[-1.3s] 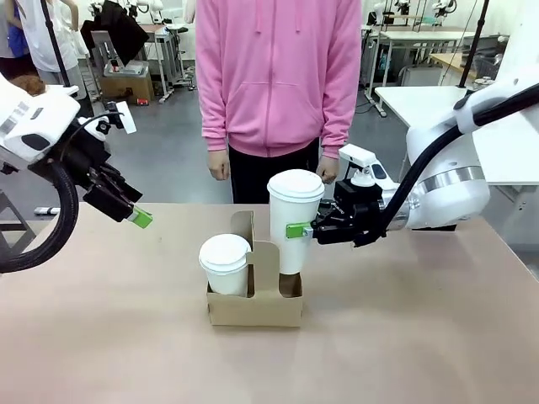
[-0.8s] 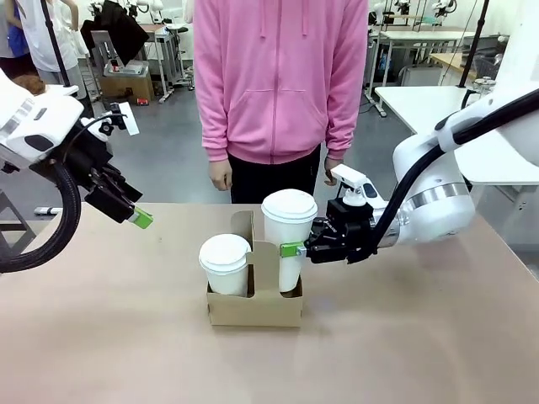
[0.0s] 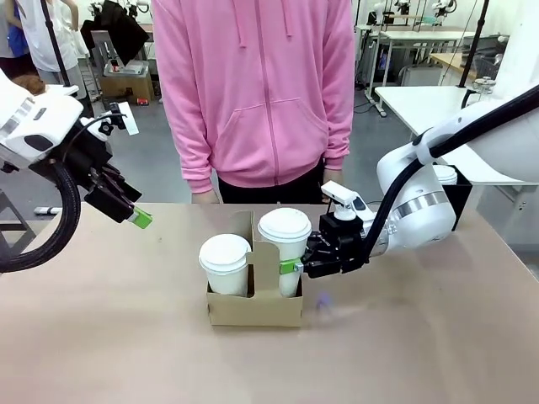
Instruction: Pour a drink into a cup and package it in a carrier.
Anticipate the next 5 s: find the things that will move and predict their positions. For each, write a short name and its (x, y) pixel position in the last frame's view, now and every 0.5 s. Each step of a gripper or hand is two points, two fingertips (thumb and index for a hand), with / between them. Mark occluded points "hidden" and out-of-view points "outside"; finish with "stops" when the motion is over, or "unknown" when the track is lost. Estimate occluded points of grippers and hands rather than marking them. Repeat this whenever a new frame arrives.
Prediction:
white lidded paper cup: (285, 256) (285, 265) (285, 270) (286, 272) (286, 272) (286, 272) (286, 272) (286, 272) (286, 272) (285, 237) (286, 203)
white lidded paper cup: (227, 274) (228, 274) (231, 274) (232, 274) (232, 274) (232, 274) (232, 274) (232, 274) (232, 274) (236, 249) (247, 221)
brown cardboard cup carrier: (255, 280) (256, 280) (258, 280) (259, 280) (259, 280) (259, 280) (259, 280) (259, 280) (259, 280) (264, 253) (272, 223)
hand on the left: (219, 210)/(211, 215) (222, 212)/(214, 215) (223, 209)/(216, 213) (234, 204)/(227, 207) (239, 202)/(231, 205) (238, 201)/(231, 205) (241, 195)/(234, 199) (250, 176)/(243, 184) (259, 158)/(253, 169) (259, 167)/(259, 177) (269, 168)/(270, 176)
hand on the right: (325, 199)/(328, 203) (332, 197)/(338, 201) (337, 202)/(344, 206) (344, 204)/(350, 208) (345, 202)/(351, 206) (344, 202)/(350, 206) (343, 202)/(349, 206) (341, 202)/(347, 205) (339, 201)/(344, 205) (333, 196)/(336, 201) (327, 189)/(328, 194)
robot's right gripper: (264, 245)/(278, 264) (265, 260)/(281, 279) (267, 259)/(287, 283) (284, 248)/(303, 275) (336, 225)/(350, 251) (432, 213)/(433, 229) (448, 223)/(446, 237) stops

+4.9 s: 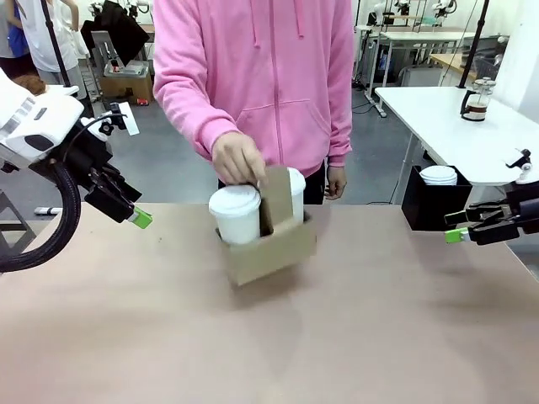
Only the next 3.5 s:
white lidded paper cup: (284, 210) (296, 177) hidden hidden (478, 104) (489, 105) stops
white lidded paper cup: (239, 229) (278, 190) (379, 133) (456, 112) (497, 106) hidden hidden hidden
brown cardboard cup carrier: (268, 231) (290, 191) (374, 136) (444, 115) (487, 107) (495, 106) stops
hand on the left: (260, 174)/(264, 183) (302, 141)/(297, 148) (391, 89)/(388, 100) (464, 75)/(461, 84) (511, 75)/(507, 81) (485, 103)/(480, 109) (404, 156)/(403, 161) (365, 175)/(371, 179)
hand on the right: (328, 193)/(328, 199) (324, 172)/(325, 177) outside outside outside outside outside outside

